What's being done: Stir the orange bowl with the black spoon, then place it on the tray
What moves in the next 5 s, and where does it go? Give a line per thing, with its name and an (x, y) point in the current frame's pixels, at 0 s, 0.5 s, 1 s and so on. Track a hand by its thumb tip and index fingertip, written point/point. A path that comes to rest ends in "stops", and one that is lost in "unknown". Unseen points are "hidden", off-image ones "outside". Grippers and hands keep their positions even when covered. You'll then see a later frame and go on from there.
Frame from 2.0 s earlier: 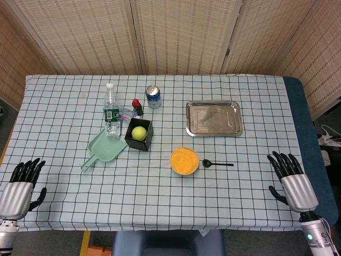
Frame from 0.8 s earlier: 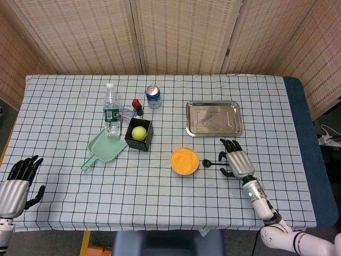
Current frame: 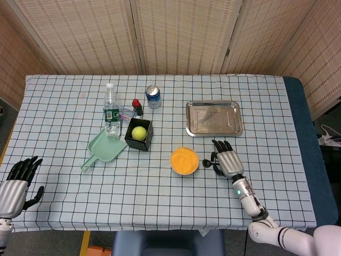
black spoon: (217, 164) (217, 165) (218, 164) (210, 153) (193, 153) stops
right robot hand: (214, 165)/(212, 161) (213, 165)/(212, 162) (213, 164)/(213, 161) (205, 153)/(205, 150) (188, 153)/(187, 149) (188, 158)/(184, 148) (199, 155)/(194, 143) (212, 154)/(209, 146) (207, 150)/(205, 145) stops

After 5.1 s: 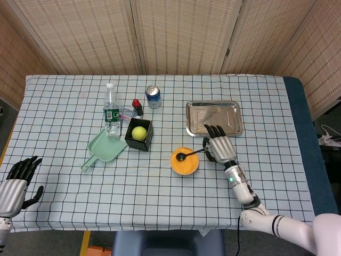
black spoon: (191, 155) (192, 156) (192, 157) (192, 156) (191, 152) (189, 156) (191, 159) (192, 153) (193, 158) (197, 161) (197, 164)
right robot hand: (206, 150)/(205, 147) (206, 151)/(204, 148) (205, 152)/(204, 149) (206, 151)/(205, 148) (205, 148)/(203, 145) (202, 151)/(199, 147) (205, 154)/(203, 151) (205, 148)/(204, 145) (206, 154)/(204, 150) (210, 155)/(209, 152) (210, 158)/(208, 154)

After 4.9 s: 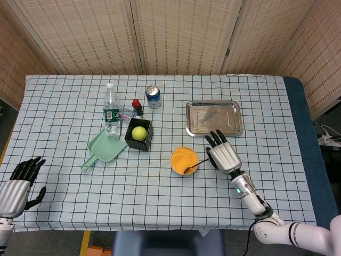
black spoon: (198, 165) (196, 160) (196, 157) (195, 161) (193, 163) (192, 159) (193, 154) (195, 151) (194, 155) (193, 151) (193, 152)
right robot hand: (210, 159)/(208, 155) (207, 155)/(205, 150) (209, 152)/(207, 148) (207, 157)/(206, 153) (206, 158)/(204, 153) (204, 154)/(202, 149) (206, 149)/(204, 145) (209, 147)/(207, 143) (208, 152)/(206, 148) (207, 147)/(206, 143) (207, 148)/(205, 144)

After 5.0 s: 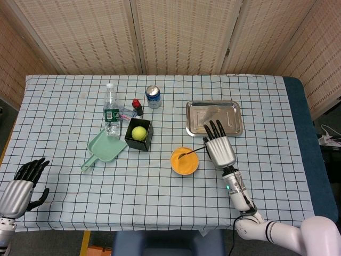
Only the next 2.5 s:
black spoon: (193, 152) (208, 133) (215, 125) (211, 127) stops
right robot hand: (207, 148)/(205, 144) (222, 133)/(221, 129) (228, 126)/(228, 123) (229, 122)/(230, 103) (222, 138)/(220, 114) (263, 187)/(260, 160)

